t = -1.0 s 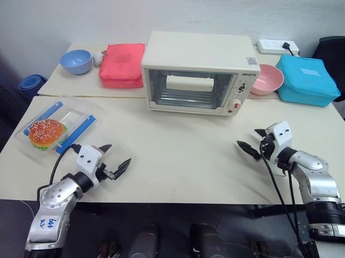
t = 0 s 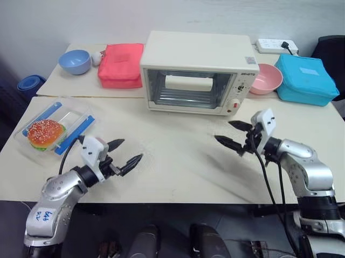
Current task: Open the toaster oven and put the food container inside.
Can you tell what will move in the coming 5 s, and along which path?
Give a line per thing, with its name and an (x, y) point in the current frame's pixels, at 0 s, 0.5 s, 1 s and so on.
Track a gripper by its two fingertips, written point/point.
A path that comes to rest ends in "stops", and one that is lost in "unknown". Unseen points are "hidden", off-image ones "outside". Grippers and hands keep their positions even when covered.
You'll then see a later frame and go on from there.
glass toaster oven door with white handle: (188, 90) (187, 93) (183, 98) (181, 104) (185, 114) (187, 126) (182, 129) (182, 130) (181, 130) (179, 130) (177, 130)
clear food container with blue clips holding a burger: (55, 127) (51, 128) (48, 130) (45, 132) (50, 129) (56, 126) (50, 129) (49, 129) (48, 129) (45, 130) (44, 132)
left gripper: (125, 139)/(143, 154) (127, 105)/(147, 121) (129, 85)/(149, 98) (149, 80)/(150, 83) (157, 98)/(157, 101) (161, 117)/(162, 119) (153, 125)/(155, 127) (87, 140)/(109, 138) (39, 151)/(58, 144) (29, 147)/(34, 148) (24, 150)/(27, 152)
right gripper: (228, 122)/(214, 136) (212, 100)/(197, 116) (203, 105)/(188, 123) (199, 109)/(185, 127) (222, 129)/(211, 148) (235, 121)/(224, 144) (227, 117)/(217, 139) (216, 117)/(211, 140) (209, 113)/(205, 137) (208, 117)/(203, 140) (211, 118)/(205, 141)

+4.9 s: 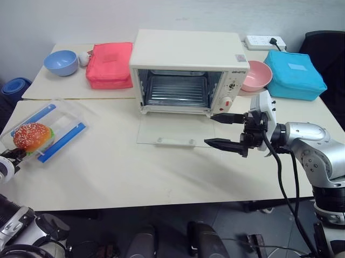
clear food container with blue clips holding a burger: (43, 131) (50, 134) (133, 124) (170, 116) (177, 116) (177, 116) (180, 108) (179, 94) (174, 88) stops
left gripper: (23, 150)/(26, 152) (28, 149)/(30, 150) (100, 119)/(101, 121) (136, 108)/(137, 110) (136, 94)/(140, 96) (144, 122)/(146, 124) (156, 127)/(157, 129) (160, 104)/(161, 106) (134, 99)/(138, 107) (108, 90)/(118, 109) (98, 84)/(112, 108)
right gripper: (210, 118)/(204, 141) (217, 119)/(210, 140) (235, 120)/(225, 139) (247, 122)/(234, 140) (250, 121)/(236, 138) (216, 145)/(211, 152) (197, 138)/(197, 140) (191, 109)/(190, 111) (201, 125)/(200, 126) (204, 139)/(203, 141) (203, 137)/(202, 138)

